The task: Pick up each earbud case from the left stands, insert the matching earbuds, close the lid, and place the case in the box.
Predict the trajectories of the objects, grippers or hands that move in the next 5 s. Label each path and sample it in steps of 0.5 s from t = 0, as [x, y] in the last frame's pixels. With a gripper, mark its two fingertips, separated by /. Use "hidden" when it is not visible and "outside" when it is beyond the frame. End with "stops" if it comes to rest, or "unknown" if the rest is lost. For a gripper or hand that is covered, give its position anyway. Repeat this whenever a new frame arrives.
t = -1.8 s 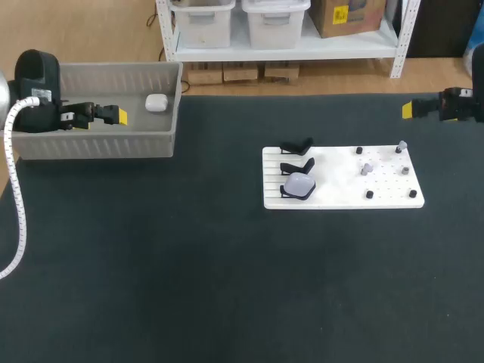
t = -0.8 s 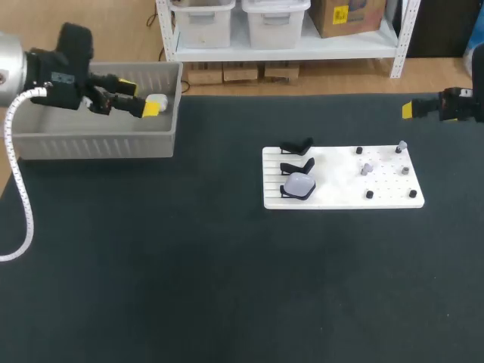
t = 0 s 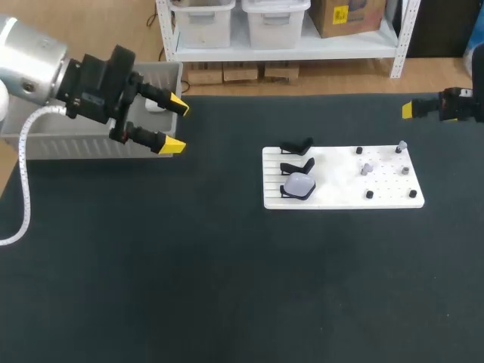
robot's left gripper: [185, 112]/[182, 146] [194, 121]/[192, 154] [224, 147]/[222, 182] [250, 163]/[247, 196] [267, 172]/[266, 200] [277, 177]/[277, 200] [288, 176]/[288, 198] [290, 178]/[291, 195] [293, 180]/[293, 196] [296, 183]/[296, 194] [296, 173]/[296, 181]

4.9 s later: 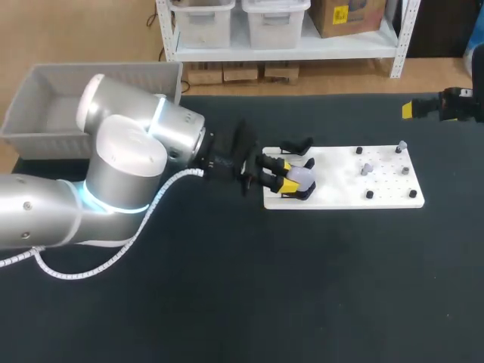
lavender earbud case: [299, 178] [299, 162] [299, 153] stops
robot's left gripper: [297, 178]/[297, 187] [299, 152]/[298, 162] stops
robot's right gripper: [405, 114]/[440, 116] [405, 114]/[440, 116] [405, 114]/[440, 116] [399, 112]/[434, 110] [364, 126]/[398, 119] [352, 146]/[387, 139] [331, 162]/[368, 154] [312, 167]/[349, 159] [305, 163]/[340, 157] [306, 160]/[340, 156] [307, 146]/[340, 142]

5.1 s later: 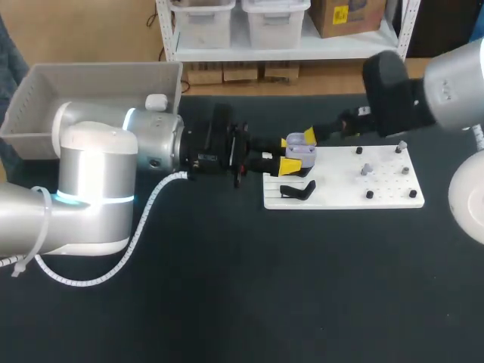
robot's right gripper: [310, 138]/[343, 132] [352, 111]/[388, 100] [374, 128]/[413, 107] [385, 135]/[425, 116] [386, 137]/[425, 119] [387, 138]/[426, 121] [385, 146]/[425, 129] [392, 151]/[428, 130] [393, 151]/[416, 136] [395, 153]/[412, 142] [395, 152]/[410, 143]

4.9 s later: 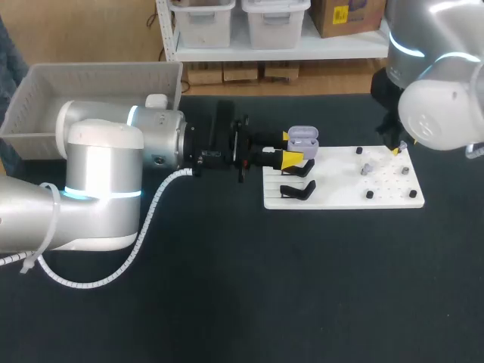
lavender earbud: [402, 146] [402, 146] [402, 146] [402, 146] [404, 146] [408, 141] [413, 135] [406, 132] [403, 131] [392, 125] [365, 132]
robot's right gripper: [395, 152]/[410, 143] [396, 153]/[411, 144] [396, 153]/[410, 145] [397, 153]/[409, 146] [399, 152]/[407, 147] [400, 150]/[407, 146] [409, 140]/[416, 136] [403, 136]/[412, 134] [399, 136]/[409, 134] [387, 128]/[397, 126] [363, 137]/[373, 137]

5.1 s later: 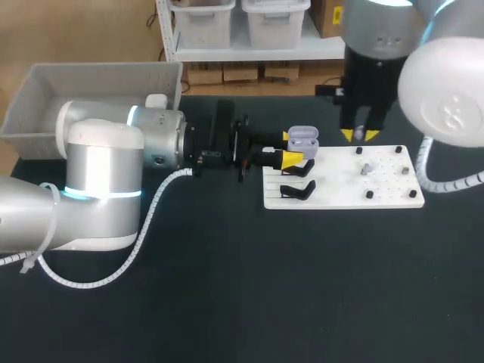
lavender earbud: [358, 134] [346, 133] [334, 132] [322, 132] [313, 133] [306, 133] [304, 133] [303, 134] [306, 136] [308, 138] [309, 141]
robot's right gripper: [354, 137]/[365, 137] [337, 137]/[347, 138] [336, 137]/[346, 139] [315, 135]/[325, 138] [306, 136]/[316, 140] [306, 135]/[315, 138] [303, 136]/[312, 139] [302, 136]/[311, 140] [304, 138]/[313, 141] [306, 140]/[315, 144] [296, 135]/[317, 143]

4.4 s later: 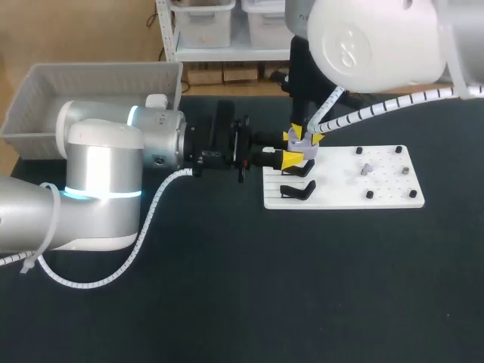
robot's right gripper: [306, 140]/[315, 143] [301, 139]/[314, 144] [309, 139]/[335, 146] [358, 155]/[390, 161] [369, 156]/[398, 160] [360, 159]/[393, 163] [359, 168]/[384, 171] [360, 168]/[379, 171] [361, 169]/[378, 172] [361, 170]/[375, 172] [365, 171]/[373, 173]

